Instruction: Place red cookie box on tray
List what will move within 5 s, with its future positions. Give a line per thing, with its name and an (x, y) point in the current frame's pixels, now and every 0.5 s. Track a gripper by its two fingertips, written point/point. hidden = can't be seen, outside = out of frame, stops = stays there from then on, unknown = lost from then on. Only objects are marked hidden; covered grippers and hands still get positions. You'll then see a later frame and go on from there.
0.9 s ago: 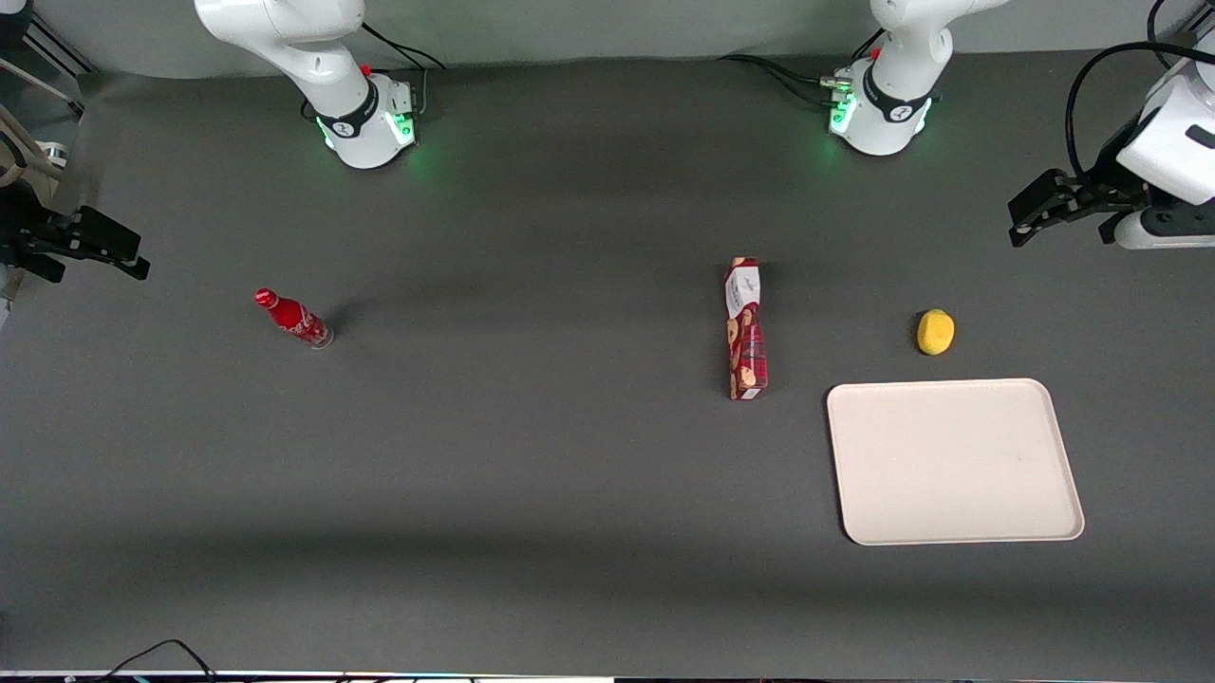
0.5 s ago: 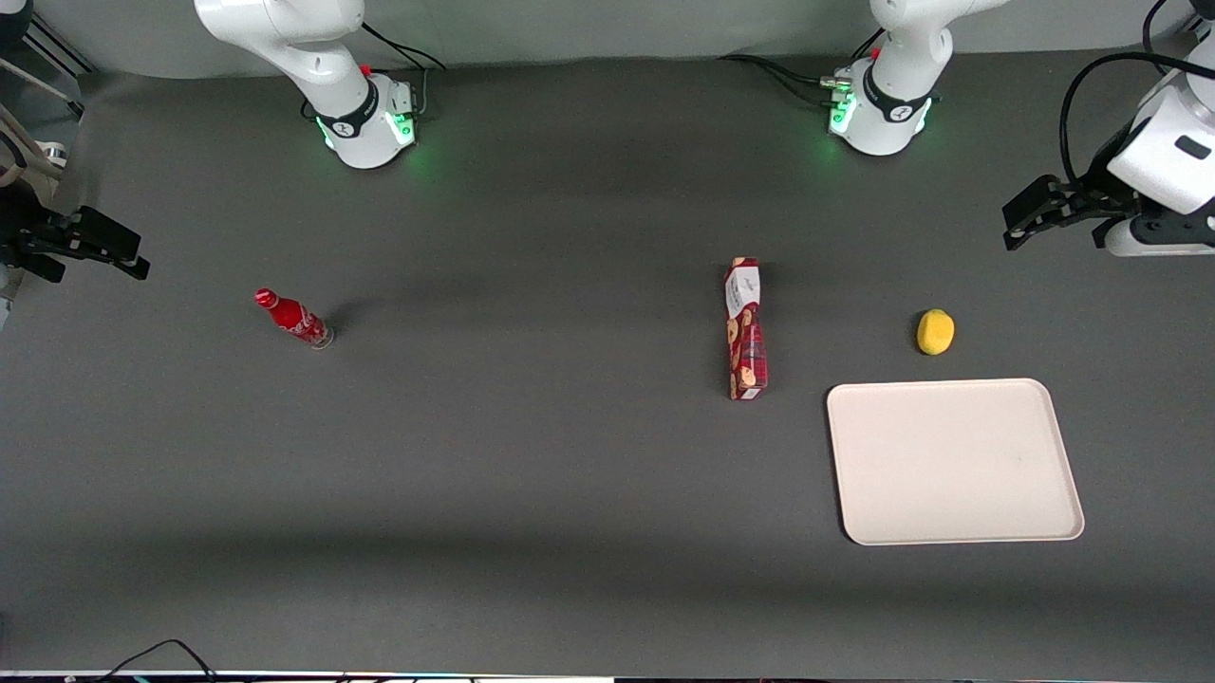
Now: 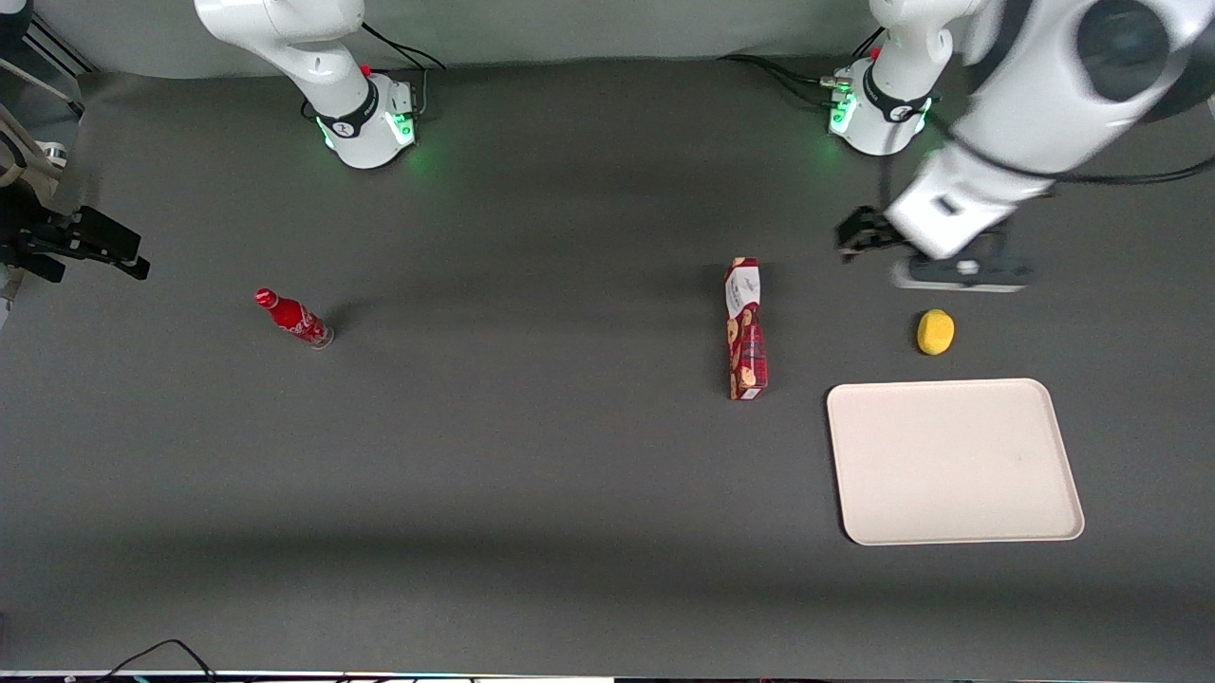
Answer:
red cookie box: (746, 328) (746, 328) (746, 328) (746, 328) (746, 329) (751, 332) (788, 346) (903, 364) (978, 400) (1048, 439) (1064, 461)
gripper: (849, 257)/(919, 259) (747, 298)/(802, 303) (719, 314)/(772, 317) (717, 326)/(766, 329) (719, 325)/(750, 326) (741, 333)/(747, 333) (771, 348)/(776, 348) (883, 366)/(889, 366) (1059, 393)/(1065, 392) (1093, 446)/(1098, 445) (1052, 462)/(1057, 462)

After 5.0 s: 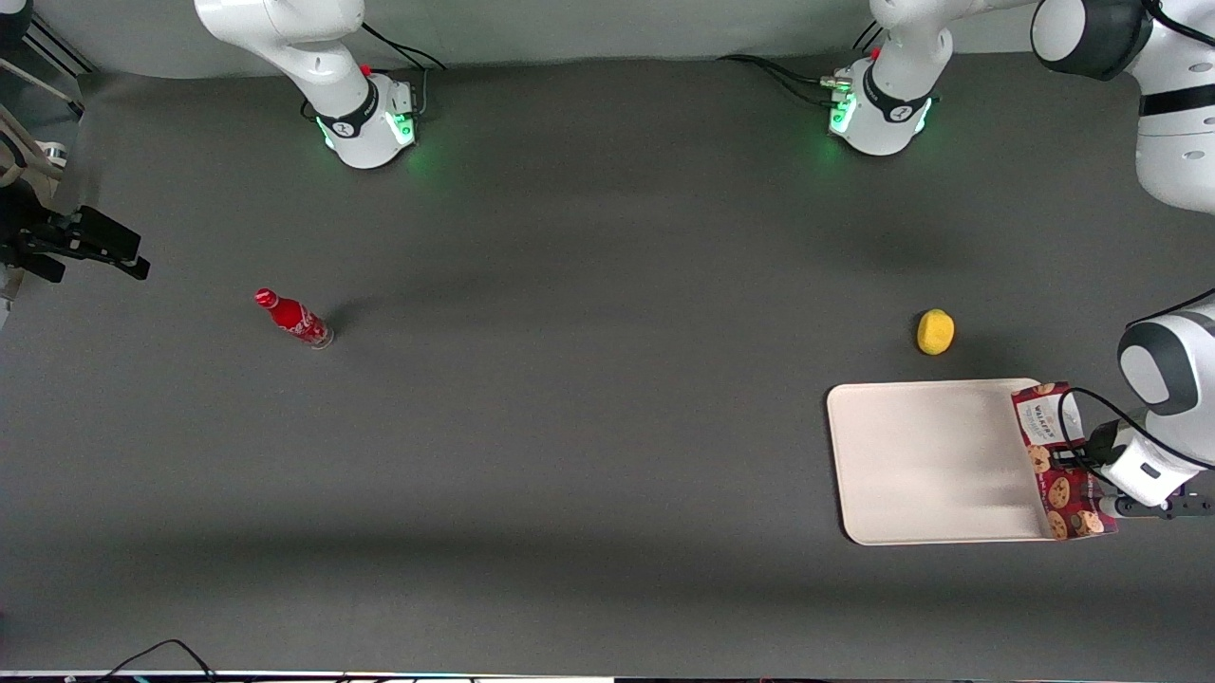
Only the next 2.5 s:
gripper: (1052, 462)/(1056, 462) (1036, 463)/(1056, 462) (1070, 469)/(1126, 465) (1061, 403)/(1127, 399) (1071, 278)/(1152, 274) (1084, 215)/(1172, 210)

